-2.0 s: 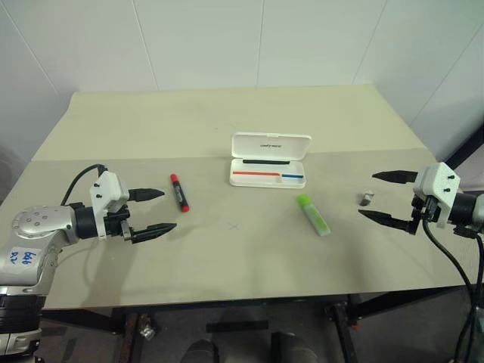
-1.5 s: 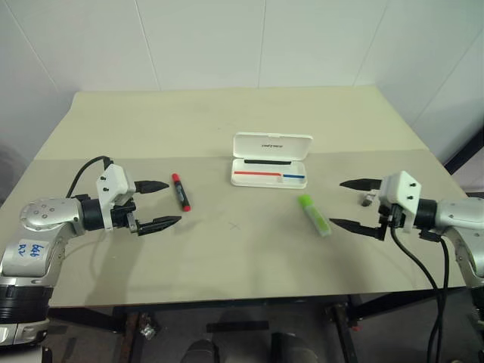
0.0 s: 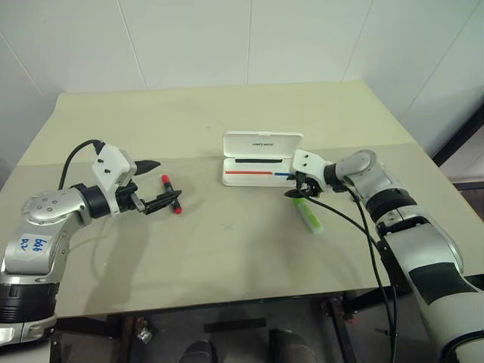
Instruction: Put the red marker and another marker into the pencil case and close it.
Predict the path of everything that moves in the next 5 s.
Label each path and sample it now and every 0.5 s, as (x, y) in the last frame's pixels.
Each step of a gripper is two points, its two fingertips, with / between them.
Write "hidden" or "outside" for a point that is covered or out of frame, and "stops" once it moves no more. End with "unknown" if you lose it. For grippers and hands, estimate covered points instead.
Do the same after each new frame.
white pencil case: (261, 160) (261, 161) (260, 165) (242, 152) (241, 186) (240, 212) (234, 220) stops
left gripper: (161, 163)/(182, 191) (158, 162)/(181, 190) (157, 161)/(181, 189) (162, 157)/(185, 187) (166, 163)/(188, 191) (168, 167)/(189, 195) (169, 170)/(190, 197) (169, 170)/(190, 197) (172, 171)/(194, 200) (154, 184)/(173, 215) (114, 191)/(142, 211)
right gripper: (286, 178)/(284, 194) (280, 179)/(278, 194) (275, 179)/(274, 186) (259, 169)/(258, 174) (264, 204)/(263, 209) (266, 233)/(265, 238) (261, 240)/(261, 244) (257, 233)/(258, 244) (255, 228)/(258, 245) (284, 218)/(286, 253) (320, 194)/(306, 220)

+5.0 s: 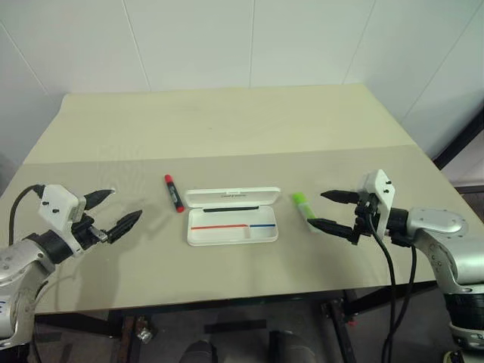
white pencil case: (232, 217) (242, 216) (242, 216) (247, 217) (244, 216) (244, 216) (244, 216) (244, 216) (242, 217) (244, 216) (246, 215)
red and black marker: (173, 194) (185, 191) (185, 191) (186, 191) (185, 191) (178, 191) (126, 166) (145, 172) (210, 229) (223, 222) (236, 215)
green highlighter: (307, 213) (317, 216) (317, 216) (318, 216) (316, 215) (316, 215) (316, 215) (316, 215) (314, 215) (316, 215) (318, 215)
left gripper: (114, 191)/(142, 211) (112, 184)/(146, 185) (150, 182)/(183, 181) (168, 187)/(202, 185) (175, 191)/(190, 192) (174, 192)/(181, 193) (121, 171)/(131, 170) (143, 173)/(149, 179) (208, 225)/(209, 235) (222, 218)/(223, 228) (235, 211)/(237, 221)
right gripper: (320, 194)/(306, 220) (317, 192)/(302, 216) (314, 191)/(302, 217) (315, 183)/(303, 211) (310, 177)/(298, 206) (310, 175)/(297, 203) (311, 171)/(297, 199) (313, 171)/(299, 199) (314, 176)/(300, 203) (317, 176)/(301, 203) (319, 176)/(302, 203)

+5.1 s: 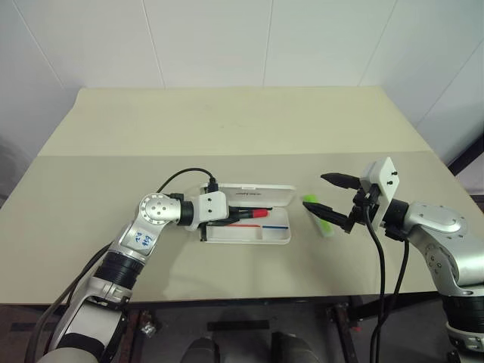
green highlighter: (318, 216) (318, 216) (318, 216) (318, 216) (319, 215) (322, 200) (335, 134) (293, 166) (255, 222) (233, 238) (228, 230)
left gripper: (238, 209)/(240, 219) (247, 204)/(247, 228) (239, 208)/(240, 245) (203, 192)/(211, 229) (195, 190)/(204, 228) (191, 184)/(200, 222) (187, 185)/(197, 222) (173, 195)/(183, 231) (164, 208)/(174, 244) (164, 211)/(174, 247) (169, 213)/(179, 249)
right gripper: (320, 176)/(302, 203) (318, 176)/(301, 202) (323, 182)/(304, 206) (327, 206)/(304, 218) (330, 215)/(308, 223) (333, 205)/(318, 208) (346, 140)/(330, 146) (303, 165)/(294, 177) (265, 215)/(264, 230) (242, 230)/(243, 244) (238, 223)/(237, 237)

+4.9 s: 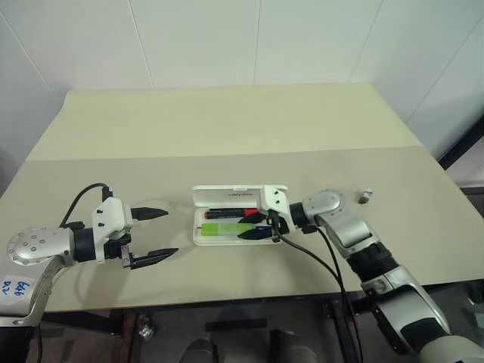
white pencil case: (240, 216) (240, 216) (239, 218) (244, 222) stops
red and black marker: (232, 213) (232, 213) (234, 216) (237, 222) stops
green highlighter: (228, 229) (228, 235) (226, 238) stops
small grey eraser: (365, 197) (365, 197) (363, 196) (365, 196) (368, 197) (368, 198) (368, 198) (367, 195) (350, 194) (308, 204) (286, 244)
left gripper: (169, 213)/(178, 249) (169, 213)/(179, 248) (175, 209)/(185, 246) (187, 207)/(195, 243) (197, 197)/(205, 233) (206, 177)/(216, 215) (215, 158)/(226, 196) (220, 147)/(232, 186) (214, 155)/(225, 193) (198, 172)/(208, 210) (193, 184)/(202, 221)
right gripper: (238, 222)/(237, 236) (235, 224)/(236, 241) (233, 211)/(235, 245) (260, 223)/(258, 256) (294, 221)/(284, 247) (330, 210)/(311, 225) (365, 200)/(338, 203) (374, 194)/(356, 193) (354, 193)/(344, 194) (309, 200)/(304, 206) (285, 239)/(284, 248)

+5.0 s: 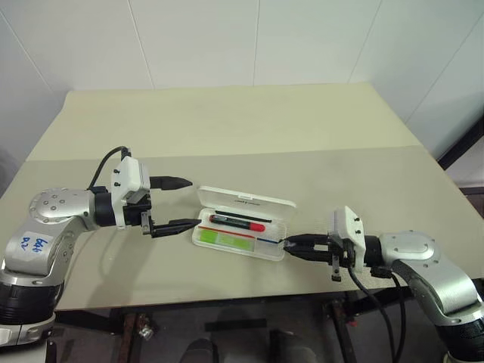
small grey eraser: (286, 244) (275, 249) (270, 246) (270, 247) (270, 247) (271, 247) (271, 247) (271, 247) (271, 247) hidden hidden
left gripper: (193, 184)/(202, 221) (196, 192)/(203, 229) (197, 195)/(204, 232) (195, 194)/(204, 231) (193, 194)/(202, 230) (186, 192)/(191, 213) (186, 190)/(186, 193) (189, 162)/(189, 165) (210, 184)/(210, 187) (214, 201)/(214, 204) (218, 219)/(218, 222)
right gripper: (285, 239)/(284, 248) (273, 245)/(272, 254) (268, 238)/(266, 252) (270, 230)/(269, 257) (289, 225)/(287, 262) (311, 201)/(308, 240) (316, 187)/(310, 223) (314, 187)/(307, 221) (308, 190)/(300, 224) (304, 191)/(294, 224) (299, 192)/(288, 224)

